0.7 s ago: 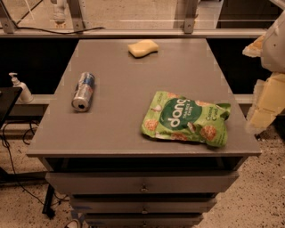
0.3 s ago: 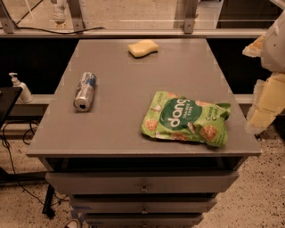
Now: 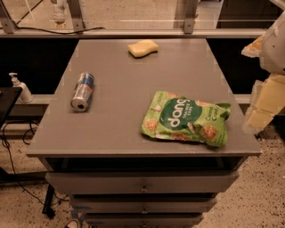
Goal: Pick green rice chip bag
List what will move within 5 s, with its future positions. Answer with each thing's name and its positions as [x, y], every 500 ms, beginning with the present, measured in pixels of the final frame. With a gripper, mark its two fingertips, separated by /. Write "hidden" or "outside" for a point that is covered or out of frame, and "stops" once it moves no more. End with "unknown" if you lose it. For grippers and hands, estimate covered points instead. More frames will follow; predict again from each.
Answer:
robot gripper: [248, 131]/[243, 53] [223, 137]/[226, 65] [208, 141]/[215, 78] [199, 144]/[207, 92] [191, 147]/[199, 106] [190, 139]/[197, 108] [191, 135]/[197, 110] stops

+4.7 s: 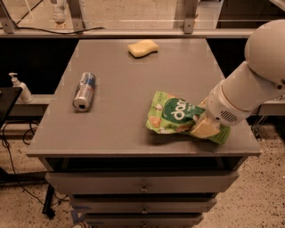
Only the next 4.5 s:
green rice chip bag: [187, 118] [187, 118] [187, 118] [187, 118] [187, 119] [187, 119] [187, 119] [188, 119] [187, 113] [171, 90]
robot gripper: [192, 133]/[196, 110] [192, 133]/[196, 110] [192, 133]/[196, 110] [192, 135]/[196, 107] [191, 141]/[197, 99] [190, 147]/[197, 91] [189, 143]/[195, 93] [188, 134]/[192, 101] [184, 121]/[188, 104] [169, 97]/[174, 82]

